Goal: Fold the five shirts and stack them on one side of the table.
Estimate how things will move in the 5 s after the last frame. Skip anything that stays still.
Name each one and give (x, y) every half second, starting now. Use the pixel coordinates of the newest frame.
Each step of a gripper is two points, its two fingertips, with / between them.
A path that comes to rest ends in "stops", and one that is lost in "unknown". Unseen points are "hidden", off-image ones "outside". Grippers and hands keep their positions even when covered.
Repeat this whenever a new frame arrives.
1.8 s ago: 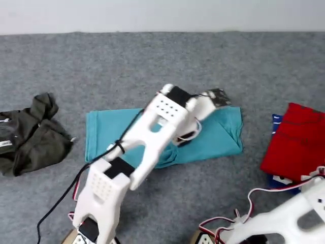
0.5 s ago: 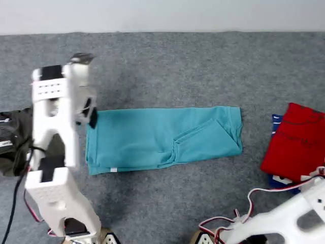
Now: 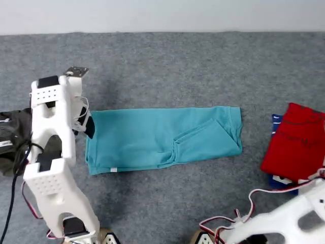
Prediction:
teal shirt: (162, 137) (162, 137) (162, 136) (165, 135) (179, 134) (193, 133) (198, 134) (201, 134) (201, 134) (201, 135) (201, 137)
left gripper: (76, 134)/(91, 138) (87, 139)/(103, 143) (92, 139)/(100, 142) (101, 128)/(104, 130) (138, 123)/(142, 125) (180, 124)/(184, 126) (199, 126)/(203, 128) (202, 132)/(206, 133) (184, 132)/(187, 130) (191, 151)/(195, 148) (197, 156)/(201, 154)

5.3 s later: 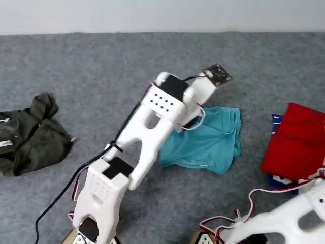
teal shirt: (201, 138) (203, 140) (206, 143) (206, 143) (205, 143) (203, 143) (202, 143) (200, 141) stops
left gripper: (178, 131)/(182, 130) (193, 153)/(198, 152) (209, 175)/(213, 174) (187, 137)/(191, 136) (172, 122)/(176, 121) (158, 120)/(162, 119) (165, 117)/(170, 116) (167, 119)/(171, 119) (148, 110)/(153, 109) (95, 110)/(101, 109) (69, 115)/(75, 114)
right gripper: (303, 189)/(306, 185) (303, 189)/(306, 185) (303, 189)/(306, 185) (301, 188)/(304, 184) (292, 182)/(297, 182) (292, 182)/(297, 182) (292, 182)/(296, 182) (291, 181)/(295, 181) (266, 169)/(271, 169) (239, 139)/(245, 139) (225, 124)/(236, 123)

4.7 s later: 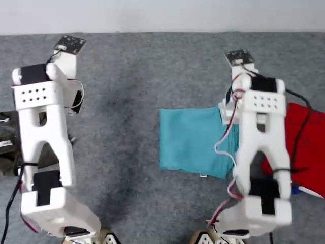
teal shirt: (199, 141) (199, 141) (199, 141) (199, 141) (199, 141) (199, 140) (203, 132) (203, 132) (203, 132) (203, 132) (205, 125)
right gripper: (231, 125)/(239, 124) (222, 123)/(234, 122) (217, 120)/(234, 118) (218, 120)/(232, 119) (219, 122)/(227, 121) (228, 118)/(232, 117) (234, 107)/(239, 107) (232, 111)/(241, 110) (222, 123)/(238, 123) (217, 134)/(236, 133) (220, 126)/(235, 122)

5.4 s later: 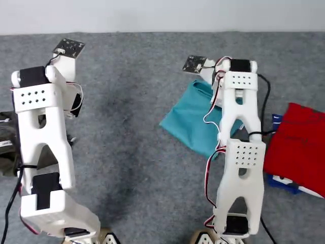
teal shirt: (208, 116) (207, 115) (207, 115) (207, 115) (207, 115) (213, 116) (221, 117) (258, 127) (295, 136) (310, 141) (310, 142)
left gripper: (70, 118)/(76, 117) (70, 118)/(76, 117) (70, 118)/(76, 117) (70, 118)/(76, 117) (70, 118)/(76, 117) (70, 118)/(76, 117) (70, 118)/(76, 117) (70, 118)/(76, 117) (70, 118)/(76, 117) (65, 124)/(71, 123) (56, 135)/(63, 134)
right gripper: (225, 109)/(234, 103) (221, 90)/(236, 87) (213, 88)/(232, 90) (208, 115)/(227, 119) (206, 119)/(225, 126) (211, 119)/(227, 124) (219, 118)/(230, 121) (262, 132)/(269, 135) (304, 146)/(309, 148) (313, 152)/(320, 155) (299, 152)/(313, 157)

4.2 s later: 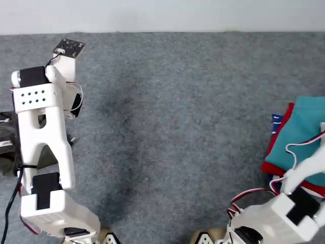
dark olive shirt: (29, 137) (29, 137) (29, 137) (29, 137) (29, 137) (30, 137) (31, 135) (33, 134) (41, 125) (77, 127) (100, 129)
left gripper: (70, 118)/(76, 117) (61, 129)/(68, 128) (53, 140)/(60, 138) (42, 150)/(52, 147) (31, 156)/(45, 151) (34, 148)/(48, 145) (44, 141)/(54, 138) (55, 133)/(61, 131) (79, 109)/(83, 108) (123, 110)/(127, 110) (122, 129)/(127, 130)
right gripper: (321, 151)/(324, 154) (307, 152)/(318, 156) (294, 152)/(311, 158) (279, 163)/(295, 168) (265, 180)/(276, 182) (261, 187)/(270, 189) (261, 187)/(270, 189) (261, 187)/(270, 189) (261, 187)/(270, 189) (261, 187)/(270, 189) (260, 184)/(269, 186)

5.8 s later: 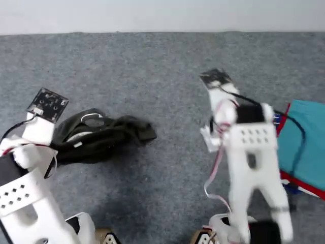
dark olive shirt: (94, 138) (91, 141) (91, 141) (91, 141) (93, 141) (99, 142) (104, 142) (107, 142) (98, 145) (80, 153) (70, 160)
left gripper: (41, 171)/(46, 170) (39, 179)/(44, 177) (39, 179)/(44, 177) (39, 179)/(44, 177) (41, 179)/(46, 177) (45, 178)/(50, 176) (48, 178)/(54, 176) (47, 177)/(52, 175) (32, 175)/(37, 173) (12, 175)/(16, 173) (3, 178)/(8, 175)
right gripper: (213, 149)/(224, 147) (170, 140)/(180, 134) (149, 140)/(159, 133) (146, 139)/(153, 133) (150, 132)/(156, 129) (170, 123)/(176, 119) (189, 113)/(197, 110) (187, 116)/(195, 111) (159, 134)/(168, 129) (148, 144)/(157, 138) (147, 145)/(156, 139)

